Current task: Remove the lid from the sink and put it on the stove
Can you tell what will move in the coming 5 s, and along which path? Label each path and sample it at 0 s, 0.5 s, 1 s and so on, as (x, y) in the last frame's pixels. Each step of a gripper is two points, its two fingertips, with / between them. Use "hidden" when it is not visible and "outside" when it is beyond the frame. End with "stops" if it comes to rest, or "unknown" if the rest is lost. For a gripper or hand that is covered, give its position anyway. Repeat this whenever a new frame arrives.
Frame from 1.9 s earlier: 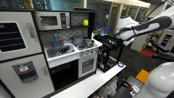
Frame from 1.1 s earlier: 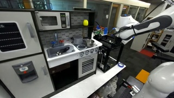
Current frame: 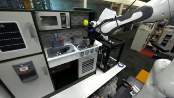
gripper: (90, 40)/(89, 46) (83, 41)/(84, 47) (82, 41)/(83, 47) (85, 42)/(84, 47) (84, 43)/(81, 46) (79, 41)/(75, 42) (78, 44)/(73, 44) (76, 45)/(71, 45) (75, 46)/(69, 45) (74, 47)/(68, 46) (73, 47)/(67, 45)

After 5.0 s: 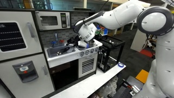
grey lid with black handle: (67, 50) (66, 50) (66, 50) (66, 49) (70, 44) (73, 39) (79, 40) (83, 43) (84, 42) (83, 43) (82, 45)
gripper: (73, 47)/(67, 45) (71, 47)/(67, 46) (68, 47)/(67, 47) (67, 45)/(66, 45) (71, 39)/(71, 39) (75, 34)/(74, 33) (82, 36)/(81, 36) (86, 39)/(86, 39) (87, 36)/(87, 36) (87, 40)/(86, 39) (86, 42)/(86, 42)

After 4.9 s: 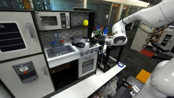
grey lid with black handle: (82, 45) (83, 45) (80, 44) (79, 45) (79, 46) (79, 47) stops
gripper: (86, 42)/(86, 42) (86, 43)/(86, 43) (84, 42)/(84, 41) (81, 41)/(81, 41) (82, 46)/(80, 45) (85, 45)/(80, 45) (86, 44)/(80, 45) (87, 50)/(81, 54) (90, 52)/(85, 57) (89, 60)/(87, 67) (90, 64)/(90, 72)

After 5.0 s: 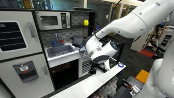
gripper: (90, 64)/(90, 72) (91, 64)/(91, 72) (98, 54)/(95, 60) (106, 49)/(101, 54) (111, 53)/(104, 55) (112, 57)/(104, 57) (116, 57)/(108, 56) (117, 57)/(109, 56) (116, 56)/(109, 55) (114, 58)/(107, 55) (110, 60)/(104, 56)

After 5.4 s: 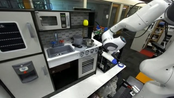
gripper: (106, 61)/(100, 57) (107, 67)/(100, 64) (109, 66)/(102, 64) (107, 65)/(100, 62) (100, 58)/(93, 55) (100, 58)/(94, 57) (100, 59)/(93, 58) (98, 52)/(91, 48) (97, 52)/(92, 46) (101, 54)/(99, 47) (108, 57)/(108, 50)

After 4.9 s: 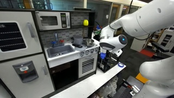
gripper: (106, 57)/(105, 49) (111, 59)/(113, 52) (114, 60)/(116, 53) (112, 57)/(110, 50) (107, 54)/(103, 47) (102, 52)/(96, 46) (101, 52)/(96, 47) (97, 51)/(91, 46) (90, 47)/(83, 44) (87, 49)/(80, 47) (90, 48)/(84, 47)

